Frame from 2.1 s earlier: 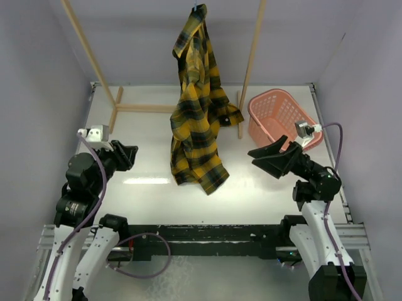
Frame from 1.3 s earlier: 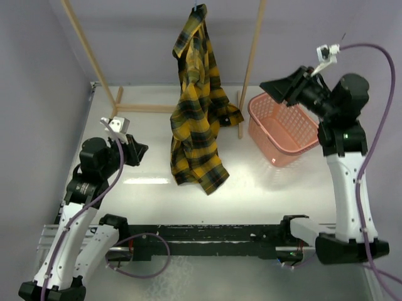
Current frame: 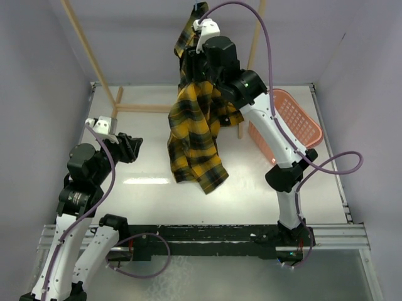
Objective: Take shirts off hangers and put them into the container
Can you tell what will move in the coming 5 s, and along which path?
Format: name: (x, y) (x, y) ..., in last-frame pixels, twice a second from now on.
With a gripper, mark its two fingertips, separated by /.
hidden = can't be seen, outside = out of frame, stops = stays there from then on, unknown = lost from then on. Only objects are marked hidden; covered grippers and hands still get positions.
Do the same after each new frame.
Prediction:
yellow plaid shirt: (199, 112) (207, 109) (214, 107) (214, 107) (218, 108) (216, 121) (212, 142) (208, 154) (207, 154) (205, 151) (203, 148)
blue wire hanger: (195, 46) (212, 43) (226, 41) (225, 39) (217, 43) (206, 65) (194, 99) (184, 123) (184, 122) (179, 115) (174, 108)
robot's left gripper: (132, 136)/(141, 138) (132, 136)/(142, 138) (133, 136)/(142, 138) (131, 136)/(143, 139) (128, 135)/(145, 139) (128, 134)/(146, 138) (133, 115)/(149, 122) (145, 113)/(158, 122) (154, 113)/(154, 113) (145, 105)/(145, 105) (135, 104)/(135, 104)
robot's right gripper: (185, 67)/(198, 63) (217, 69)/(228, 67) (221, 63)/(230, 61) (220, 54)/(229, 50) (219, 58)/(227, 52) (213, 78)/(220, 70) (220, 143)/(222, 133) (215, 153)/(215, 143) (214, 152)/(214, 143) (209, 146)/(214, 130) (225, 123)/(246, 109)

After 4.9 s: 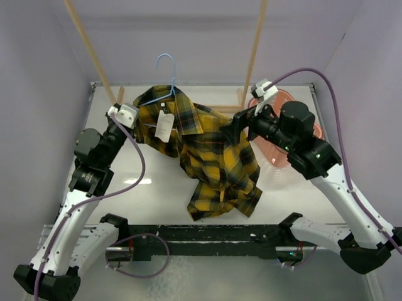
yellow plaid shirt: (203, 149) (200, 147) (199, 146) (199, 145) (199, 146) (202, 146) (200, 142) (197, 135) (197, 139) (197, 146) (197, 153)
blue wire hanger: (175, 109) (171, 106) (169, 103) (168, 103) (171, 106) (180, 109) (185, 110) (186, 116) (172, 148) (188, 157) (185, 168)
robot's left gripper: (137, 105)/(137, 105) (131, 104)/(131, 104) (131, 102)/(131, 102) (130, 102)/(130, 102) (131, 102)/(131, 102) (140, 100)/(140, 100) (143, 80)/(143, 80) (151, 68)/(151, 68) (150, 77)/(150, 77) (151, 88)/(151, 88) (149, 106)/(151, 108)
robot's right gripper: (220, 127)/(240, 113) (215, 123)/(228, 112) (179, 135)/(192, 125) (165, 131)/(173, 125) (206, 113)/(206, 113) (243, 108)/(243, 108) (249, 113)/(249, 113) (248, 127)/(248, 127) (249, 135)/(249, 135) (247, 139)/(247, 139) (237, 140)/(237, 140)

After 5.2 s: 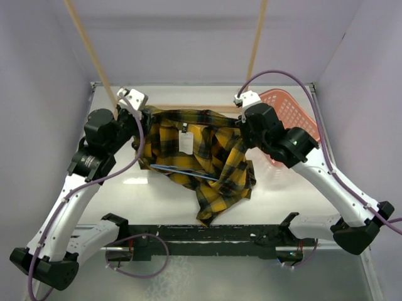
yellow plaid shirt: (197, 156) (196, 161) (195, 167) (191, 169) (190, 169) (190, 169) (188, 166) (192, 163) (197, 161) stops
blue wire hanger: (184, 172) (187, 184) (187, 193) (186, 203) (186, 203) (186, 203) (184, 197) (172, 172) (162, 146) (173, 145) (184, 145)
robot's left gripper: (144, 110)/(154, 115) (156, 128)/(164, 134) (177, 160)/(182, 167) (195, 195)/(199, 200) (191, 204)/(197, 209) (193, 205)/(198, 210) (195, 212)/(195, 212) (183, 143)/(183, 143) (156, 137)/(156, 137) (169, 145)/(169, 145) (163, 143)/(163, 143)
robot's right gripper: (245, 134)/(245, 134) (230, 131)/(230, 131) (225, 133)/(231, 130) (228, 133)/(237, 129) (241, 139)/(251, 135) (241, 142)/(251, 138) (242, 142)/(252, 138) (249, 138)/(258, 134) (244, 139)/(253, 135) (216, 146)/(224, 140) (211, 145)/(217, 137)

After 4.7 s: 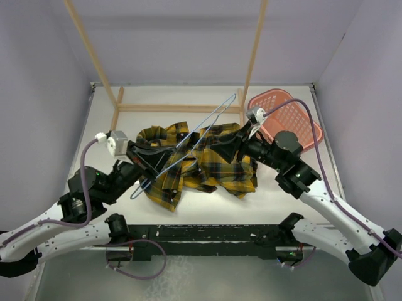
blue wire hanger: (186, 147) (182, 144) (185, 145) (187, 147) (190, 147) (207, 131) (215, 123) (217, 122) (216, 124) (212, 124) (209, 124)
robot's left gripper: (175, 146)/(175, 146) (164, 146)/(164, 146) (167, 148)/(167, 148) (171, 150)/(171, 150) (169, 147)/(169, 147) (172, 137)/(183, 144) (180, 153)/(184, 157) (188, 158)/(192, 163) (185, 149)/(191, 156) (185, 139)/(193, 150) (189, 136)/(194, 142)
robot's right gripper: (211, 145)/(218, 138) (211, 140)/(216, 132) (201, 142)/(205, 134) (202, 141)/(204, 133) (204, 135)/(204, 135) (222, 124)/(222, 124) (229, 126)/(229, 126) (237, 122)/(237, 122) (237, 125)/(237, 125) (231, 124)/(231, 124) (228, 122)/(228, 122)

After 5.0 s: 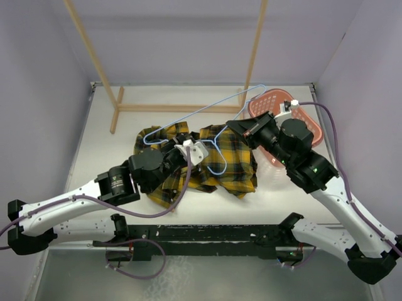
blue wire hanger: (209, 124) (208, 134) (178, 168) (160, 188) (160, 188) (160, 188) (160, 188) (161, 191) stops
robot's left gripper: (189, 136)/(193, 141) (189, 141)/(189, 141) (185, 141)/(185, 141) (184, 148)/(186, 151) (123, 146)/(125, 147) (136, 153)/(138, 154) (134, 153)/(137, 154) stops
robot's right gripper: (228, 122)/(228, 122) (228, 127)/(229, 129) (230, 157)/(236, 154) (218, 163)/(228, 156) (191, 165)/(196, 159) (184, 171)/(185, 165) (183, 177)/(185, 172) (182, 180)/(182, 179) (181, 187)/(182, 183) (182, 190)/(183, 188) (183, 192)/(183, 192)

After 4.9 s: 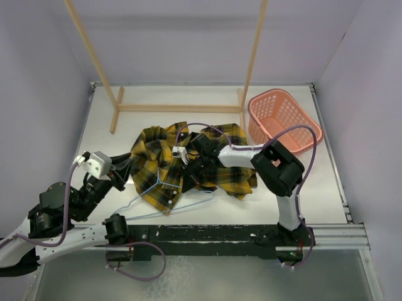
yellow plaid shirt: (193, 162) (193, 162) (193, 162) (193, 162) (193, 162) (193, 162) (193, 162) (193, 162) (193, 162) (176, 163) (148, 170)
blue wire hanger: (161, 196) (165, 180) (193, 123) (213, 67) (227, 34) (225, 28) stops
robot's left gripper: (133, 153)/(136, 155) (131, 153)/(134, 155) (127, 151)/(130, 153) (138, 152)/(141, 154) (143, 153)/(146, 155) (143, 153)/(147, 155) (144, 153)/(147, 156) (143, 153)/(147, 155) (130, 152)/(136, 154) stops
robot's right gripper: (183, 192)/(183, 192) (185, 183)/(185, 183) (205, 141)/(205, 141) (225, 74)/(225, 74) (236, 51)/(236, 51) (232, 38)/(232, 38) (226, 63)/(246, 55) (229, 123)/(247, 117) (211, 152)/(229, 149) (178, 155)/(193, 150) (152, 177)/(167, 166)

